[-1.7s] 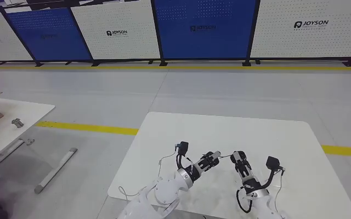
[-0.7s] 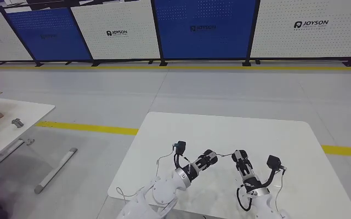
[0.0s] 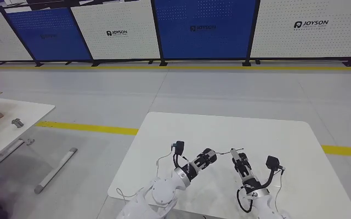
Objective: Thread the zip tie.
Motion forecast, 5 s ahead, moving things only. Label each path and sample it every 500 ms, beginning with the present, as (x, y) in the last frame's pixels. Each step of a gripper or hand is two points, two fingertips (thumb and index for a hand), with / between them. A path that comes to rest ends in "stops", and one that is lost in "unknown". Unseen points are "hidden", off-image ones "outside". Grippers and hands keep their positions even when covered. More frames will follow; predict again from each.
black zip tie: (223, 153) (222, 149) (220, 145) (223, 146) (226, 149) (228, 150) stops
robot's left gripper: (215, 150)/(215, 150) (213, 147)/(213, 147) (211, 144)/(211, 144) (213, 145)/(213, 144) (216, 147)/(217, 147) (218, 148)/(218, 148) stops
robot's right gripper: (232, 149)/(237, 154) (237, 151)/(244, 160) (229, 157)/(246, 161) (223, 160)/(246, 161) (221, 160)/(244, 160) (218, 160)/(242, 159) (219, 157)/(241, 157) (220, 155)/(234, 154) (220, 154)/(232, 153) (226, 153)/(226, 153) (225, 154)/(225, 154)

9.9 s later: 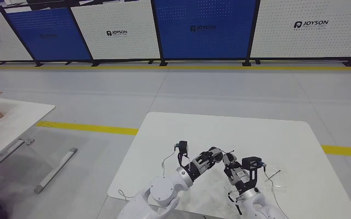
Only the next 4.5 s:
black zip tie: (222, 151) (223, 151) (223, 152) (221, 151) (220, 152) (219, 152) (211, 150) (204, 147) (198, 145) (194, 144)
robot's left gripper: (220, 148)/(220, 148) (220, 148)/(220, 148) (220, 149)/(220, 149) (220, 147)/(220, 147) (221, 148)/(221, 148) (221, 148)/(221, 148) (217, 146)/(217, 145) (201, 141)/(201, 141) (195, 141)/(195, 141) (187, 139)/(187, 139)
robot's right gripper: (224, 154)/(224, 154) (218, 156)/(230, 154) (223, 153)/(224, 153) (223, 154)/(223, 154) (222, 154)/(222, 154) (221, 155)/(221, 155) (222, 153)/(223, 153) (256, 155)/(271, 157) (273, 157)/(283, 161) (306, 157)/(305, 168)

